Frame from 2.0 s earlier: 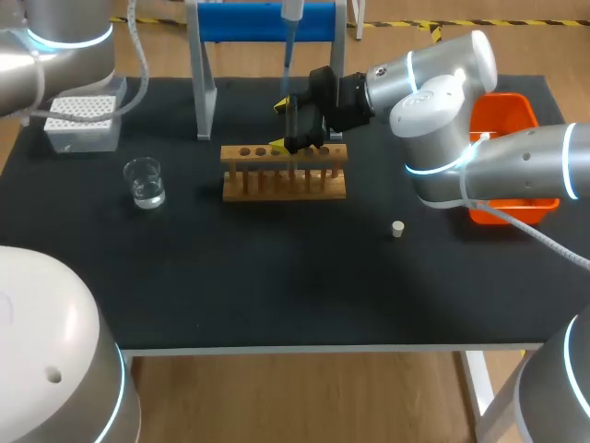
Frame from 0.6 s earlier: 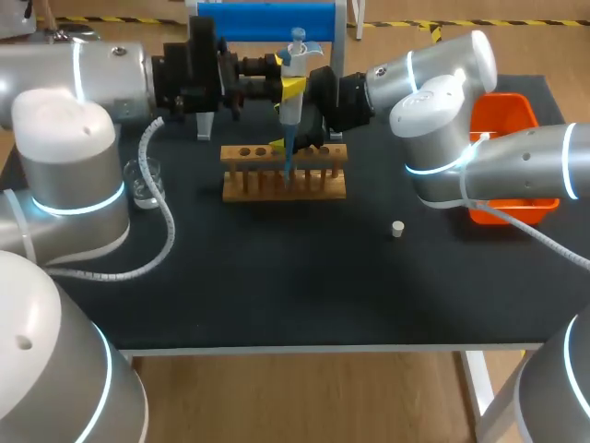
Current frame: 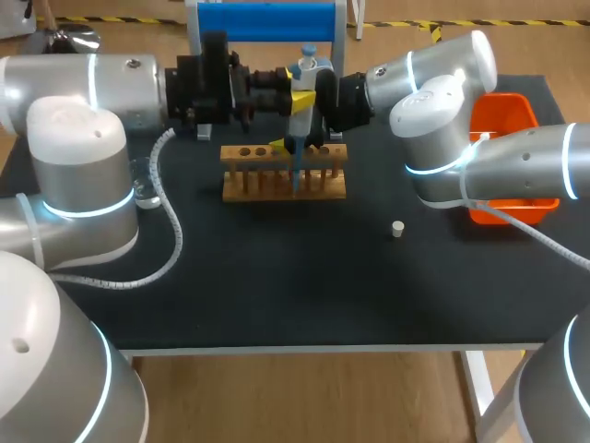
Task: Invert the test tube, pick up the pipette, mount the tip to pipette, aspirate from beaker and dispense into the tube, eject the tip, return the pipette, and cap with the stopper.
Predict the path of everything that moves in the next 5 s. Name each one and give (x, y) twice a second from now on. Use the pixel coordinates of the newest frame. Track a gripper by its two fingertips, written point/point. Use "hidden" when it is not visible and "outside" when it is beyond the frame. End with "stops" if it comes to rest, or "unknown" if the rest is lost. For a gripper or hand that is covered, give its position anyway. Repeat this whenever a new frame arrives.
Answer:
robot's right gripper: (268, 146)/(273, 113) (268, 146)/(273, 113) (270, 145)/(274, 112) (293, 138)/(297, 104) (325, 141)/(329, 105) (352, 143)/(349, 103) (343, 143)/(336, 103) (319, 142)/(314, 104) (296, 132)/(294, 96) (286, 127)/(284, 94) (284, 117)/(283, 103)

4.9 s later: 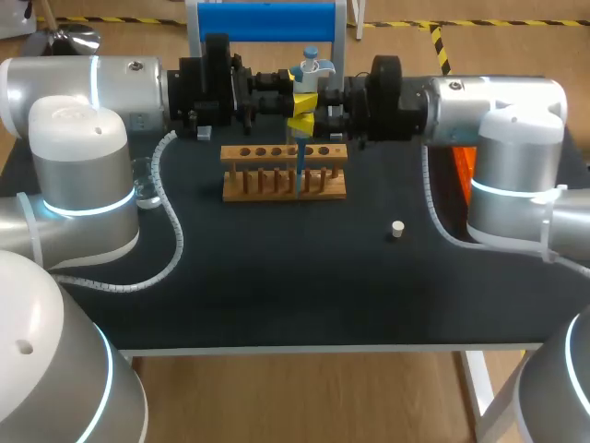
white and blue pipette: (304, 109) (307, 106) (336, 98) (376, 83) (389, 77) (407, 72) (467, 61) (519, 54) (544, 58) (560, 62) (561, 65)
translucent blue pipette tip: (298, 190) (301, 188) (326, 179) (361, 165) (372, 162) (388, 157) (443, 146) (488, 135) (509, 139) (522, 142) (523, 144)
robot's left gripper: (315, 84)/(317, 95) (314, 81)/(318, 98) (312, 70)/(321, 110) stops
robot's right gripper: (284, 117)/(283, 102) (286, 115)/(285, 104) (316, 107)/(315, 97) (362, 92)/(360, 81) (364, 91)/(362, 81) (386, 83)/(382, 74) (451, 71)/(446, 62) (508, 61)/(502, 52) (540, 64)/(534, 55) (548, 74)/(542, 65) (548, 78)/(541, 68)

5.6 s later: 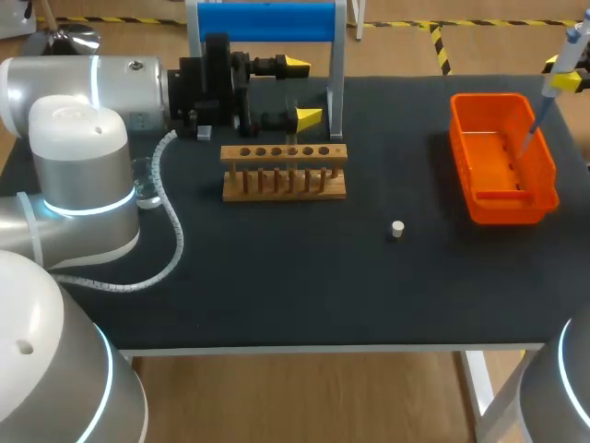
robot's left gripper: (312, 70)/(321, 110) (311, 69)/(321, 109) (343, 34)/(361, 70) (404, 17)/(427, 49) (452, 8)/(476, 39) (491, 11)/(507, 33) (500, 21)/(501, 21) (527, 10)/(527, 10) (557, 11)/(557, 11) (576, 17)/(576, 17) (577, 19)/(577, 19)

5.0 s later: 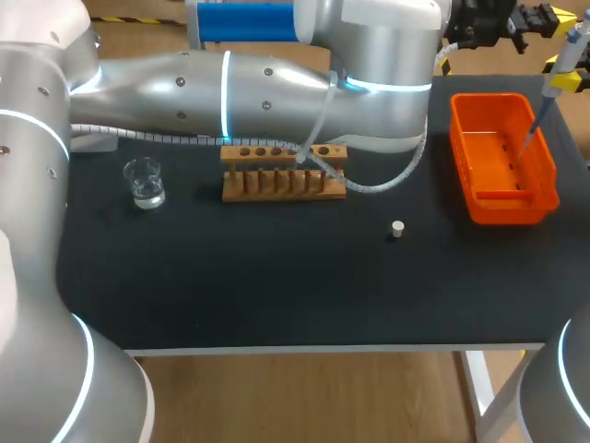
translucent blue pipette tip: (524, 147) (524, 148) (525, 149) (525, 150) (521, 153) (515, 158) hidden hidden hidden hidden hidden
robot's left gripper: (577, 19)/(577, 19) (579, 21)/(579, 21) (584, 23)/(584, 23) (580, 28)/(580, 28) (579, 36)/(579, 36) (577, 42)/(577, 42) (576, 29)/(577, 30) outside/(570, 26) (503, 14)/(523, 52) (459, 42)/(473, 81) (416, 58)/(424, 95)

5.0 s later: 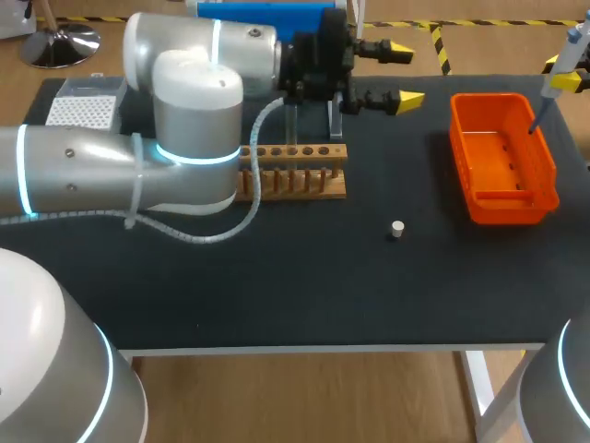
white and blue pipette: (562, 68) (562, 68) (562, 68) (558, 71) (530, 85) (474, 100) (431, 106) (400, 107) (383, 106) (375, 106) (373, 110)
robot's left gripper: (416, 58)/(424, 95) (387, 72)/(398, 110) (381, 76)/(392, 115) (381, 76)/(393, 115) (381, 77)/(393, 115) (381, 77)/(393, 115) (381, 77)/(393, 115) (381, 77)/(393, 115) (381, 77)/(393, 115) (383, 84)/(390, 108) (384, 88)/(387, 98)
robot's right gripper: (548, 79)/(542, 70) (548, 79)/(542, 70) (548, 79)/(542, 70) (548, 79)/(542, 70) (516, 99)/(509, 90) (457, 115)/(450, 105) (409, 118)/(405, 108) (381, 122)/(377, 112) (362, 118)/(358, 107) (355, 118)/(352, 108) (354, 122)/(351, 111)

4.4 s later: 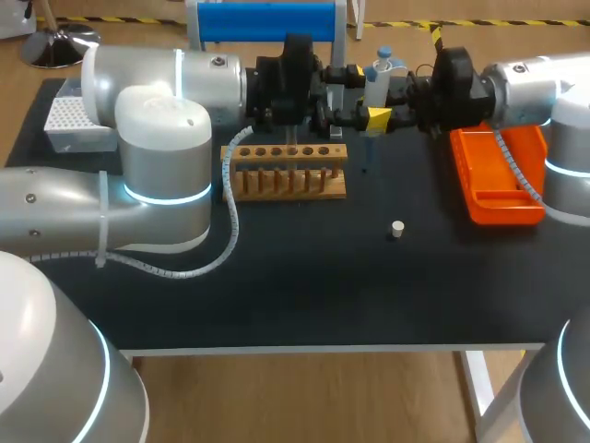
white and blue pipette: (375, 105) (373, 109) (373, 111) (373, 113) (373, 113) (373, 113) (373, 113) (373, 113) (373, 113) (366, 112) (336, 109)
robot's left gripper: (382, 81)/(391, 111) (384, 88)/(387, 98) (385, 90)/(388, 101) (385, 90)/(388, 101) (385, 90)/(388, 101) (385, 90)/(388, 101) (385, 90)/(388, 101) (385, 90)/(388, 101) (385, 90)/(388, 101) (384, 90)/(388, 101) (327, 87)/(333, 96)
robot's right gripper: (356, 118)/(352, 108) (354, 121)/(351, 111) (358, 126)/(350, 104) (403, 127)/(389, 90) (399, 98)/(396, 66) (359, 63)/(364, 33) (331, 49)/(341, 20) (315, 40)/(325, 13) stops

